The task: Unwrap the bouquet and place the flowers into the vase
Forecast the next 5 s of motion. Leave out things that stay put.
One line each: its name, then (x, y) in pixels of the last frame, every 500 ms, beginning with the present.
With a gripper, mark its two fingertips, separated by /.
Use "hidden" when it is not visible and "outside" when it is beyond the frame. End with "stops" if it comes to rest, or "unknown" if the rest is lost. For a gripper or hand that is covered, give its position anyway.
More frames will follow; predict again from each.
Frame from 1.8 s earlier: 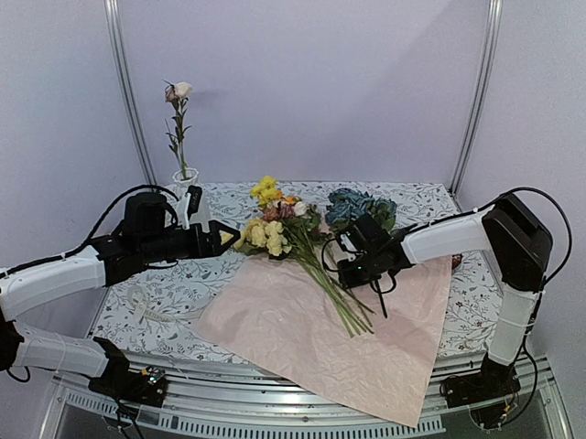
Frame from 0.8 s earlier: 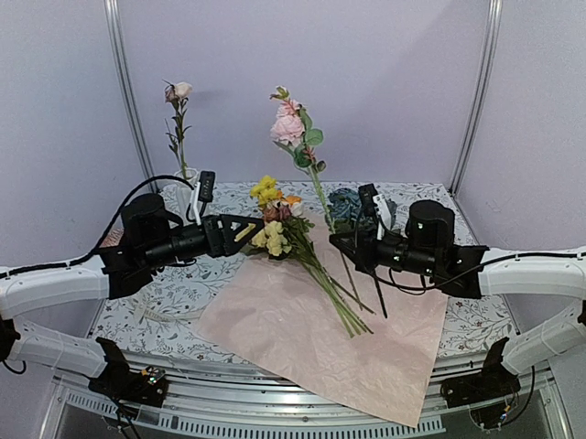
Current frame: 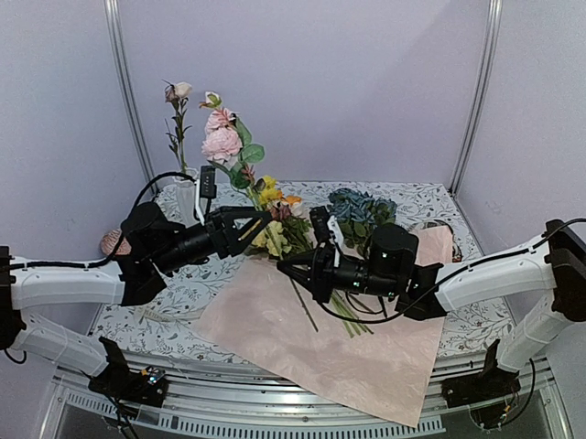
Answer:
pink peony stem: (253, 194) (251, 191) (233, 177) (210, 160) (179, 135) (142, 96) (141, 77) (154, 88) (173, 116) (183, 138) (189, 150)
robot's left gripper: (264, 210)/(270, 215) (264, 211)/(268, 214) (265, 214)/(265, 214) (253, 209)/(253, 209) (190, 159)/(191, 159) (151, 120)/(151, 120) (142, 85)/(142, 85) (156, 100)/(156, 100) (173, 134)/(173, 134) (167, 157)/(194, 153) (157, 169)/(185, 162)
robot's right gripper: (278, 265)/(279, 264) (275, 263)/(276, 263) (274, 264)/(278, 259) (293, 250)/(313, 233) (342, 225)/(375, 211) (356, 238)/(389, 224) (356, 238)/(389, 223) (355, 239)/(388, 224) (355, 240)/(387, 225) stops

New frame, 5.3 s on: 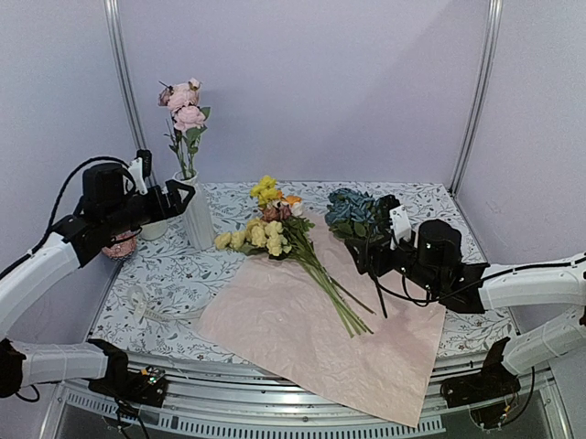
rust, mauve and white rose stem: (308, 251) (308, 251) (308, 251) (308, 251) (308, 251) (308, 251) (308, 251) (308, 251) (308, 249) (314, 228) (296, 213)
robot's left gripper: (168, 199)/(194, 190) (211, 234)/(232, 229) (225, 242)/(243, 238) (235, 252)/(252, 248) (236, 252)/(253, 249) (239, 255)/(256, 252) (239, 256)/(257, 252) (240, 257)/(258, 254) (240, 257)/(258, 254) (242, 258)/(259, 255) (270, 229)/(283, 229)
robot's right gripper: (347, 241)/(379, 226) (343, 252)/(375, 242) (341, 272)/(370, 263) (333, 279)/(352, 274) (333, 287)/(349, 282) (336, 285)/(349, 281) (335, 284)/(344, 281) (334, 290)/(340, 288) (335, 293)/(337, 292) (339, 262)/(340, 262) (321, 245)/(322, 244)

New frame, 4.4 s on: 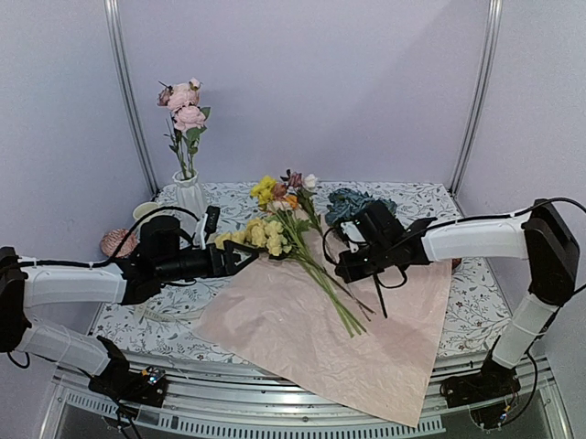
rust, mauve and white rose stem: (316, 230) (298, 215) (281, 200) (264, 186) (254, 176) (197, 127) (142, 79) (159, 95) (174, 130) (171, 139) (169, 147)
robot's left gripper: (241, 258)/(258, 254) (264, 238)/(278, 237) (278, 214)/(285, 215) (277, 206)/(279, 207) (269, 207)/(269, 207) (177, 131)/(177, 131) (139, 89)/(140, 89) (155, 104)/(156, 104) (164, 134)/(168, 134) (142, 148)/(174, 138) (172, 197)/(197, 186)
robot's right gripper: (337, 272)/(339, 272) (331, 245)/(332, 244) (300, 257)/(301, 256) (292, 267)/(292, 266) (300, 260)/(317, 246) (342, 243)/(372, 228) (346, 258)/(381, 239) (343, 258)/(377, 238) (341, 258)/(375, 239) (340, 260)/(373, 240) (341, 258)/(357, 249)

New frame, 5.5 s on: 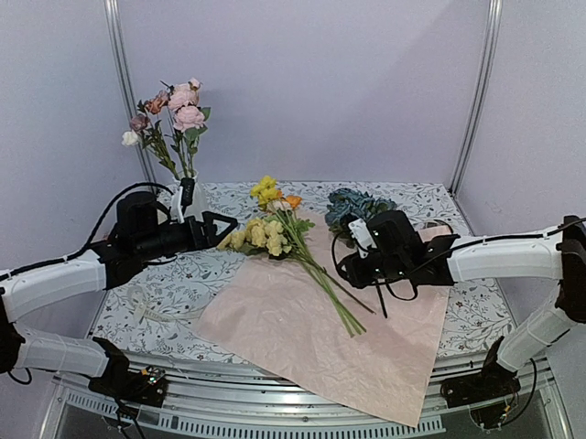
pale yellow rose spray: (283, 255) (283, 255) (283, 255) (287, 252) (287, 189) (290, 150) (288, 126) (250, 151) (231, 164) (231, 160) (231, 157)
robot's left gripper: (217, 228)/(237, 223) (225, 234)/(244, 230) (226, 227)/(245, 223) (226, 225)/(246, 222) (232, 225)/(250, 223) (251, 213)/(265, 216) (258, 204)/(269, 213) (267, 206)/(276, 216) (274, 210)/(277, 215) (278, 211)/(280, 214) (280, 211)/(280, 212)
robot's right gripper: (338, 268)/(351, 261) (334, 284)/(342, 281) (333, 286)/(341, 283) (332, 280)/(334, 279) (336, 237)/(338, 237) (346, 220)/(347, 219) (342, 217)/(343, 216) (302, 251)/(303, 250) (288, 254)/(289, 253) (285, 255)/(285, 254) (284, 260)/(291, 246)

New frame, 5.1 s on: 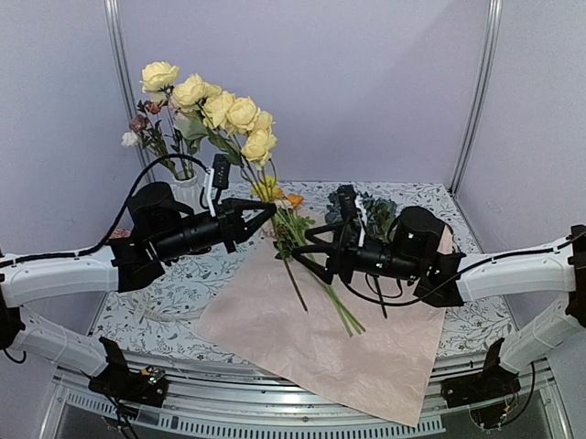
pale yellow rose spray: (231, 155) (141, 100) (118, 87) (123, 82) (136, 91) (160, 116) (166, 143) (160, 160) (153, 159) stops
robot's left gripper: (273, 206)/(274, 206) (169, 134)/(169, 134) (146, 114)/(147, 114) (143, 103)/(144, 103) (149, 111)/(150, 111) (171, 147)/(171, 147) (157, 169)/(178, 166) (165, 223)/(185, 215) (206, 257)/(220, 248) (223, 263)/(236, 256) (227, 260)/(239, 254)
robot's right gripper: (293, 253)/(305, 235) (352, 226)/(384, 212) (357, 242)/(390, 227) (357, 241)/(390, 225) (356, 240)/(390, 224) (356, 240)/(389, 224) (353, 241)/(387, 224) (344, 245)/(377, 228) (335, 247)/(351, 240) (322, 269)/(328, 267) (317, 282)/(321, 280)

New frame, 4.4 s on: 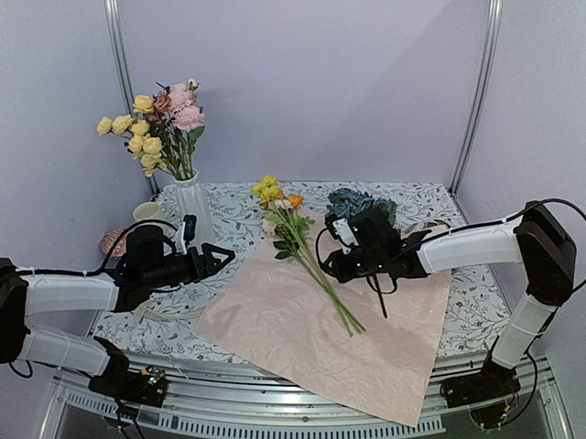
pale peach peony stem: (302, 254) (302, 254) (302, 254) (302, 255) (297, 246) (286, 194) (281, 178) (271, 181) (262, 184) (245, 150) (166, 87)
bright yellow poppy stem: (297, 245) (297, 245) (297, 245) (296, 245) (292, 247) (281, 251) stops
robot's left gripper: (221, 262)/(234, 255) (226, 261)/(239, 254) (228, 261)/(240, 255) (230, 261)/(242, 256) (237, 259)/(248, 254) (251, 249)/(259, 250) (266, 222)/(273, 225) (275, 206)/(277, 209) (276, 206)/(278, 209) (273, 198)/(273, 198) (169, 111)/(170, 111)
robot's right gripper: (325, 265)/(332, 262) (317, 279)/(321, 277) (319, 287)/(323, 285) (316, 290)/(320, 288) (314, 279)/(315, 279) (309, 247)/(310, 246) (307, 245)/(308, 243) (300, 255)/(301, 253) (296, 262)/(297, 260) (298, 264)/(310, 244) (343, 236)/(374, 217)

